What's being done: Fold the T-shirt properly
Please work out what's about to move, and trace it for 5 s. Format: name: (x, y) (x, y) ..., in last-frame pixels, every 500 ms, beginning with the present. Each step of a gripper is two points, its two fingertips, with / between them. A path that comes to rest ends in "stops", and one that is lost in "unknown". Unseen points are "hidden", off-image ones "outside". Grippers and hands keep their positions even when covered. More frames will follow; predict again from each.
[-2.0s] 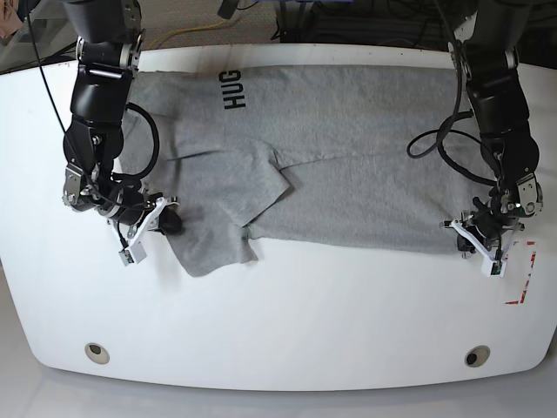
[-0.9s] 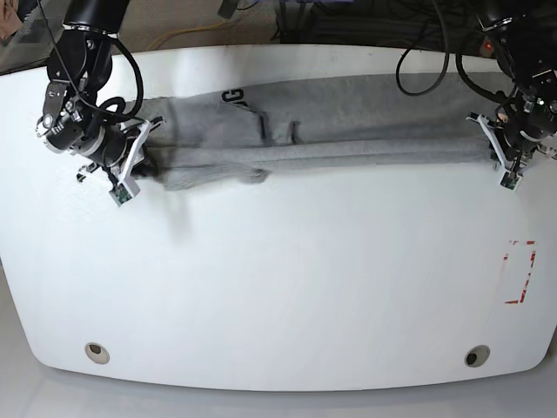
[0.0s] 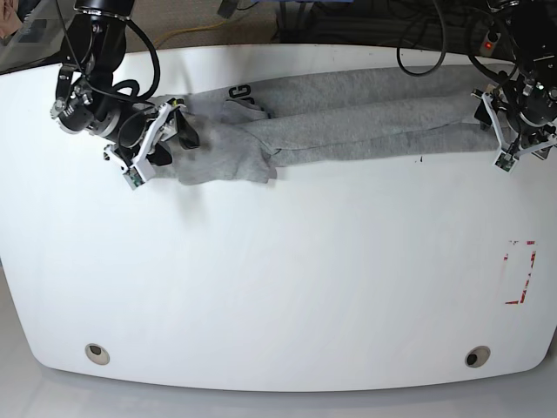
grey T-shirt with black lettering: (318, 124) (313, 136) (303, 153) (305, 153) (304, 154) (301, 153) (292, 154) (270, 154) (263, 154) stops
robot's left gripper: (516, 154)/(487, 137) (478, 141)/(453, 123) (487, 203)/(458, 188) (505, 151)/(474, 150) (479, 156)/(451, 154) (463, 152)/(458, 151) (421, 165)/(415, 161) (342, 180)/(332, 174) (325, 195)/(295, 171) (375, 175)/(354, 163) (317, 168)/(300, 151)
robot's right gripper: (195, 148)/(171, 162) (186, 172)/(168, 176) (153, 202)/(133, 204) (166, 185)/(147, 189) (176, 185)/(156, 189) (176, 185)/(157, 189) (176, 185)/(157, 189) (185, 186)/(166, 189) stops

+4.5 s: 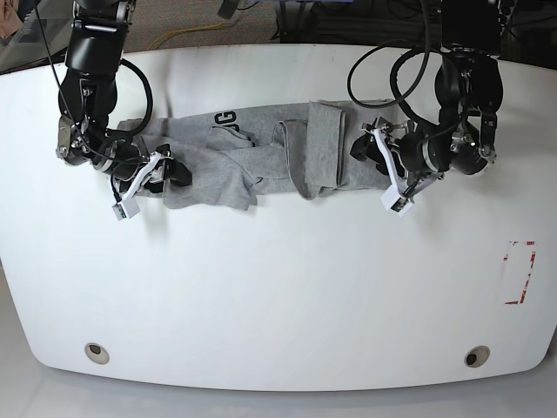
grey T-shirt with black lettering: (263, 154) (263, 154) (263, 154) (261, 154) (261, 154) (261, 154) (249, 158) (229, 169) (214, 179) (230, 178) (242, 182)
robot's left gripper: (375, 175)/(354, 163) (317, 168)/(300, 151) (282, 212)/(263, 193) (365, 182)/(347, 168) (386, 149)/(378, 143) (384, 140)/(376, 135) (378, 145)/(371, 140) (309, 166)/(302, 159) (253, 156)/(247, 149) (255, 157)/(248, 150) (318, 204)/(292, 183)
robot's right gripper: (185, 186)/(166, 190) (185, 186)/(166, 190) (185, 186)/(166, 190) (169, 207)/(149, 211) (132, 197)/(110, 193) (149, 173)/(129, 169) (160, 163)/(156, 163) (112, 193)/(110, 193) (175, 207)/(172, 208) (223, 188)/(210, 201) (252, 170)/(219, 204)

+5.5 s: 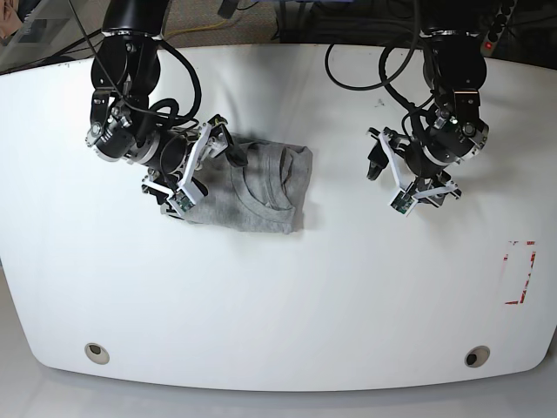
grey T-shirt with black lettering: (238, 181) (238, 180) (238, 179) (314, 163) (365, 167) (369, 170) (442, 176) (479, 181) (479, 183) (519, 169) (548, 148)
robot's left gripper: (400, 204)/(372, 184) (332, 195)/(310, 167) (310, 183)/(289, 154) (328, 200)/(303, 175) (377, 197)/(347, 179) (368, 171)/(338, 159) (463, 180)/(436, 167) (517, 193)/(487, 189) (493, 186)/(466, 193) (536, 168)/(510, 168) outside
robot's right gripper: (239, 169)/(204, 192) (176, 230)/(159, 236) (164, 208)/(150, 213) (231, 151)/(217, 162) (309, 124)/(298, 139) (284, 147)/(271, 161) (249, 159)/(235, 170) stops

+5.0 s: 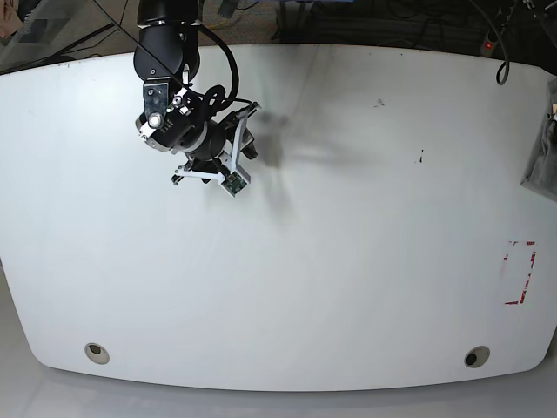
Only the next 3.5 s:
robot's left gripper: outside (533, 210)/(504, 201) (461, 200)/(428, 194) (441, 104)/(408, 95) (429, 24)/(397, 17) outside outside (409, 15)/(385, 13)
robot's right gripper: (250, 159)/(236, 170) (213, 202)/(198, 212) (167, 207)/(151, 214) (164, 126)/(147, 131) (177, 17)/(161, 22) outside outside (204, 18)/(191, 18)

